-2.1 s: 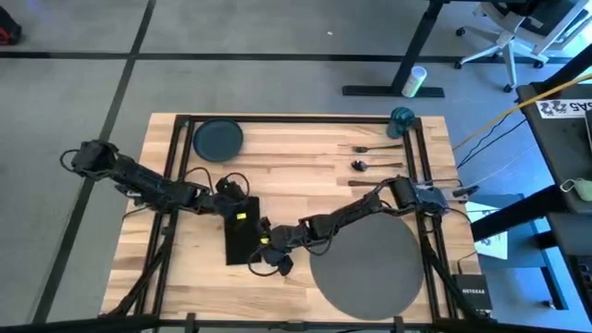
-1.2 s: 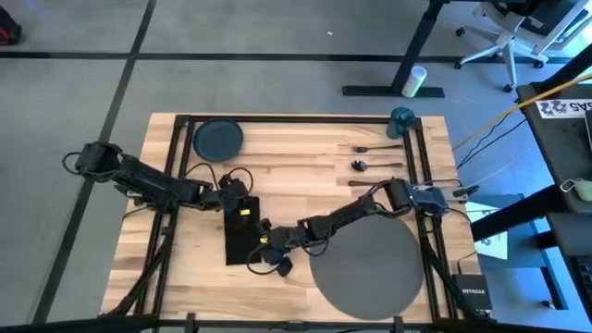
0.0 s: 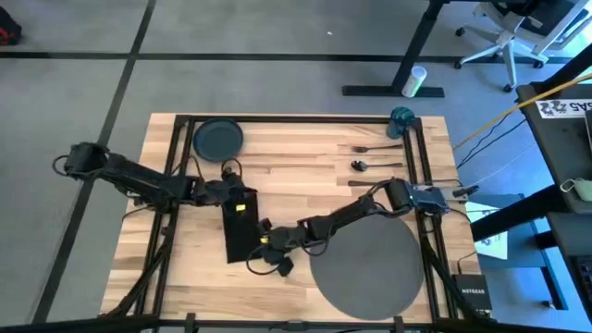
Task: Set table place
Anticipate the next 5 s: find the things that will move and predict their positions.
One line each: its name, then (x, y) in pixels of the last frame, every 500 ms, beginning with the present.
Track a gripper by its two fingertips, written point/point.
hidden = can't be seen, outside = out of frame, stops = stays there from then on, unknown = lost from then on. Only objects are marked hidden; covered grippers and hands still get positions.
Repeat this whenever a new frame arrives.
left gripper: (238, 218)/(234, 218) (230, 225)/(225, 226) (226, 226)/(222, 228) (224, 224)/(220, 226) (222, 222)/(218, 223) (221, 225)/(217, 227) (226, 232)/(223, 234) (228, 238)/(225, 241) stops
right gripper: (256, 240)/(258, 243) (256, 240)/(258, 243) (256, 240)/(258, 243) (253, 236)/(255, 241) (250, 231)/(253, 237) (259, 223)/(264, 233) (288, 202)/(294, 212) (317, 179)/(323, 190) (337, 161)/(342, 172) (351, 147)/(355, 159) (359, 142)/(362, 154)

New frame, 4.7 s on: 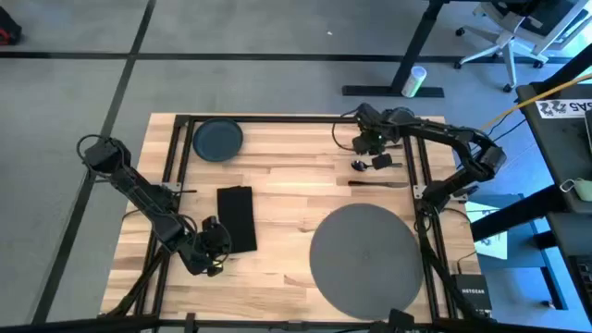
dark metal fork: (376, 148) (376, 148) (376, 148) (376, 148) (375, 149) (367, 153) (347, 155) (315, 165) (290, 186) (277, 188) (277, 188)
left gripper: (226, 240)/(223, 242) (226, 240)/(223, 242) (226, 240)/(223, 242) (226, 240)/(223, 242) (226, 240)/(224, 243) (231, 243)/(229, 246) (236, 246)/(235, 248) (239, 245)/(238, 248) (242, 243)/(241, 246) (247, 232)/(247, 235) (254, 213)/(256, 217)
right gripper: (356, 142)/(360, 154) (361, 142)/(363, 154) (365, 143)/(366, 154) (366, 145)/(366, 152) (367, 146)/(367, 150) (363, 149)/(361, 153) (345, 149)/(346, 153) (322, 152)/(327, 155) (315, 168)/(320, 171) (311, 176)/(316, 181) (299, 182)/(304, 189)

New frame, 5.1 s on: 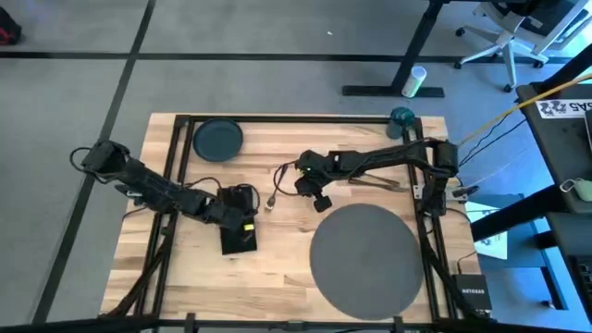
left gripper: (255, 210)/(257, 215) (261, 207)/(264, 214) (265, 204)/(272, 211) (264, 202)/(272, 208) (264, 202)/(272, 207) (264, 203)/(272, 208) (259, 208)/(267, 214) (250, 228)/(258, 232) (243, 237)/(252, 241) (241, 243)/(249, 248) (242, 246)/(249, 250)
right gripper: (297, 183)/(302, 191) (296, 183)/(302, 191) (286, 179)/(293, 187) (282, 177)/(290, 184) (278, 176)/(287, 181) (280, 178)/(284, 179) (281, 184)/(285, 185) (282, 185)/(286, 187) (282, 186)/(285, 188) (280, 187)/(284, 189) (273, 190)/(275, 193)

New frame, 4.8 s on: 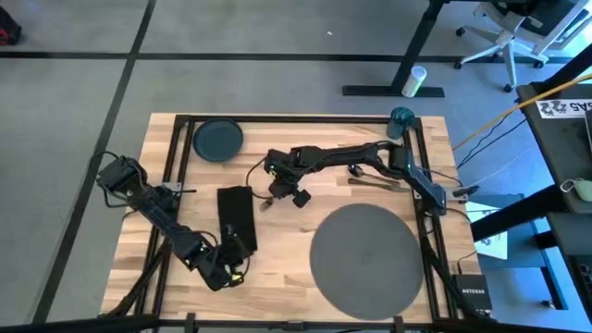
dark metal fork: (278, 192) (265, 199) (252, 205) (245, 206) hidden (261, 202) stops
left gripper: (240, 244)/(249, 249) (244, 249)/(249, 253) (247, 253)/(250, 257) (246, 259)/(248, 261) (240, 267)/(240, 269) (241, 262)/(241, 265) (243, 257)/(244, 260) (243, 258)/(244, 261) (244, 251)/(246, 254) (246, 238)/(249, 241) (248, 230)/(251, 233)
right gripper: (279, 188)/(282, 191) (264, 194)/(265, 196) (249, 199)/(247, 202) (241, 203)/(239, 206) (244, 206)/(245, 211) (254, 210)/(257, 219) (262, 217)/(266, 228) (271, 224)/(275, 237) (284, 230)/(289, 241) (281, 228)/(285, 239) (277, 220)/(281, 227)

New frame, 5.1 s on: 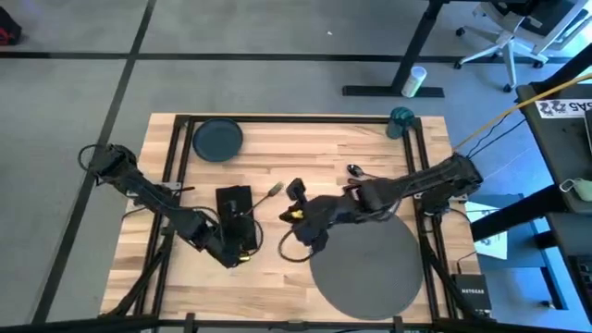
dark metal fork: (261, 202) (261, 202) (261, 202) (261, 202) (261, 202) (261, 202) (261, 202) (261, 201) (257, 201) (250, 216) (246, 227)
left gripper: (248, 227)/(251, 229) (250, 221)/(254, 224) (251, 211)/(259, 215) (255, 201)/(264, 207) (257, 196)/(267, 203) (259, 195)/(267, 202) (261, 195)/(266, 201) (263, 196)/(265, 199) (261, 195)/(264, 197) (255, 207)/(258, 210) (246, 216)/(250, 217)
right gripper: (278, 216)/(282, 221) (310, 199)/(312, 203) (323, 194)/(324, 198) (324, 192)/(324, 199) (324, 193)/(324, 201) (325, 193)/(325, 202) (325, 193)/(325, 202) (326, 193)/(326, 202) (327, 194)/(327, 203) (328, 197)/(329, 206) (331, 200)/(332, 209)

